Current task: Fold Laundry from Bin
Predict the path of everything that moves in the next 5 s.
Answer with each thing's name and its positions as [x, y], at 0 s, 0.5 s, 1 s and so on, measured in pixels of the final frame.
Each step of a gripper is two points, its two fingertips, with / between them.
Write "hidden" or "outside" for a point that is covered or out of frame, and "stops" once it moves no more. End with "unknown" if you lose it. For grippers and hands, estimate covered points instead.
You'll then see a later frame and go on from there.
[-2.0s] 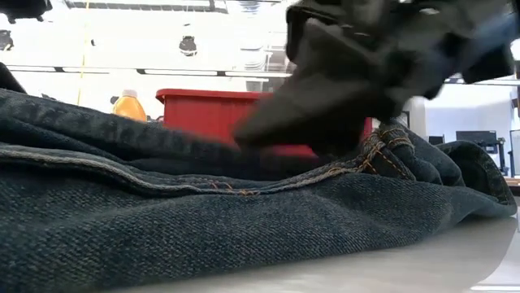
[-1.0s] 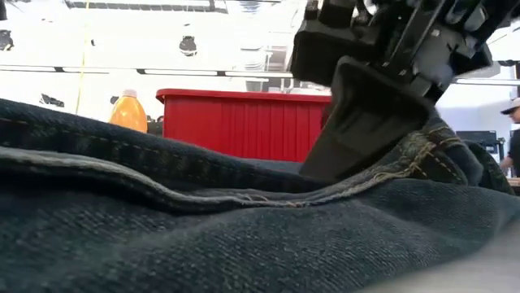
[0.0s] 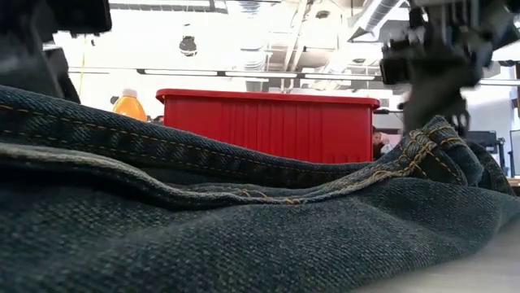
blue denim jeans: [236, 208] [240, 208] [240, 208] [240, 208] [240, 208] [243, 198] [309, 159] [346, 138] [348, 134] [341, 134] [333, 134]
left gripper: [81, 134]/[89, 130] [45, 151]/[53, 151] [28, 138]/[37, 138] [105, 66]/[110, 79] [158, 70]/[159, 93] [222, 100]/[218, 119] [293, 61]/[290, 80] [353, 113]/[346, 127] [324, 100]/[318, 110] [273, 71]/[269, 76] [200, 95]/[196, 100]
right gripper: [405, 140]/[416, 142] [459, 183]/[469, 184] [388, 136]/[394, 140] [390, 162]/[401, 164] [378, 169]/[387, 170] [370, 134]/[376, 136] [388, 55]/[394, 57] [367, 25]/[372, 28] [357, 20]/[363, 23] [351, 21]/[356, 23] [340, 18]/[346, 19]

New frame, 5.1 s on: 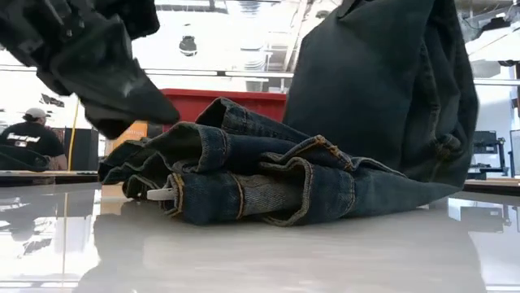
blue denim jeans: [331, 134] [312, 129] [294, 126] [270, 130] [255, 135] [245, 147] [234, 163] [206, 173] [245, 165] [258, 163] [260, 164]
left gripper: [179, 116]/[174, 123] [201, 157]/[194, 163] [200, 131]/[194, 136] [154, 43]/[150, 45] [133, 0]/[131, 0] [135, 42]/[131, 43] [129, 112]/[122, 114] [120, 149]/[112, 151] [141, 86]/[135, 90] [143, 63]/[139, 67] [140, 55]/[137, 60]
right gripper: [336, 15]/[342, 17] [263, 25]/[268, 28] [210, 30]/[215, 33] [187, 35]/[193, 38] [180, 39]/[185, 43] [160, 68]/[167, 73] [126, 119]/[134, 123] [157, 165]/[168, 169] [304, 104]/[313, 108] [300, 117]/[309, 120] [253, 155]/[261, 158]

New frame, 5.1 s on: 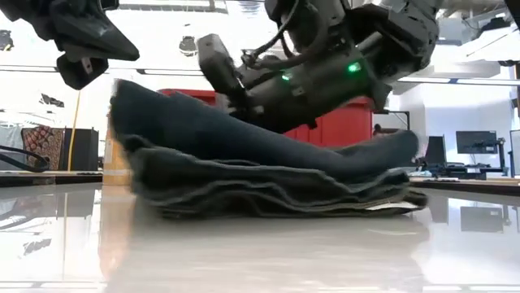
blue denim jeans: [260, 164] [322, 167] [385, 169] [435, 171] stops
green shirt: hidden hidden hidden hidden hidden hidden hidden hidden [286, 60] [349, 55] [357, 129]
left gripper: [139, 54]/[136, 59] [149, 50]/[146, 55] [158, 47]/[156, 52] [172, 48]/[170, 53] [206, 68]/[203, 73] [207, 82]/[205, 86] [205, 65]/[203, 69] [203, 48]/[201, 52] [198, 30]/[196, 35] [182, 11]/[180, 16] [172, 11]/[170, 16]
right gripper: [244, 163]/[252, 165] [286, 145]/[294, 148] [329, 127]/[336, 130] [354, 108]/[360, 111] [309, 85]/[314, 86] [305, 116]/[318, 118] outside outside outside outside [286, 37]/[288, 65]

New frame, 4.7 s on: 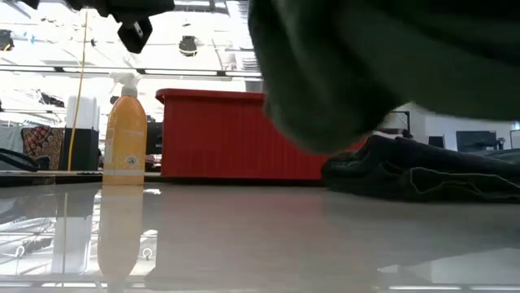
green shirt: [374, 53] [345, 179] [337, 183] [337, 183] [337, 183] [337, 186] [337, 188] [337, 188] [338, 182] [341, 155] [313, 147]
left gripper: [175, 3]/[174, 8] [169, 16]/[168, 22] [208, 63]/[203, 75] [210, 44]/[211, 66] [188, 83]/[181, 94] [183, 117]/[177, 123] [177, 139]/[172, 143] [170, 146]/[163, 150] [182, 122]/[176, 127] [223, 0]/[221, 7] [191, 3]/[188, 9]
right gripper: outside [286, 37]/[288, 65] [269, 74]/[271, 91] [283, 58]/[283, 80] [311, 46]/[304, 72] [292, 98]/[294, 111] [269, 144]/[278, 148] [266, 146]/[274, 150] [281, 168]/[288, 172] outside outside

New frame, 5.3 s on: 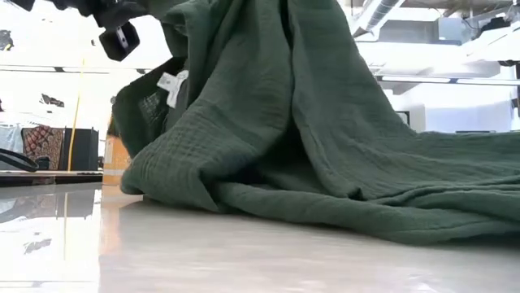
green shirt: [297, 142] [293, 142] [309, 155] [310, 156] [310, 156] [310, 156] [310, 156] [307, 153] [304, 151] stops
left gripper: [172, 4]/[169, 10] [175, 4]/[174, 9] [155, 16]/[154, 40] [140, 0]/[143, 15] [213, 0]/[214, 12] [258, 5]/[256, 17] [261, 13]/[257, 25] [249, 5]/[246, 7] [240, 0]/[238, 1] [240, 4]/[237, 10] [252, 19]/[246, 36]

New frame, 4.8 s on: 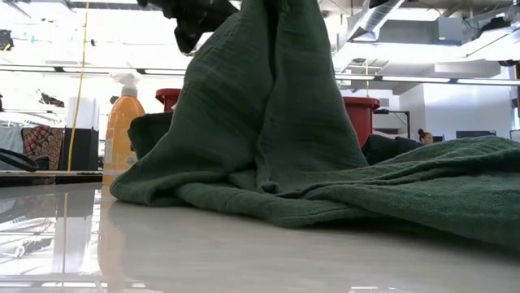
green shirt: [302, 152] [302, 152] [302, 152] [302, 152] [302, 152] [302, 152] [298, 154] [287, 159] [276, 164] stops
left gripper: [252, 18]/[245, 33] [253, 20]/[247, 41] [253, 22]/[248, 40] [252, 24]/[248, 37] [248, 26]/[243, 36] [243, 28]/[239, 35] [221, 25]/[216, 31] [171, 16]/[166, 21] [122, 7]/[116, 11] [133, 10]/[128, 13] [133, 8]/[128, 11]
right gripper: outside outside outside outside outside outside outside outside [348, 46]/[372, 55] [452, 43]/[474, 53] [487, 110]/[502, 104]

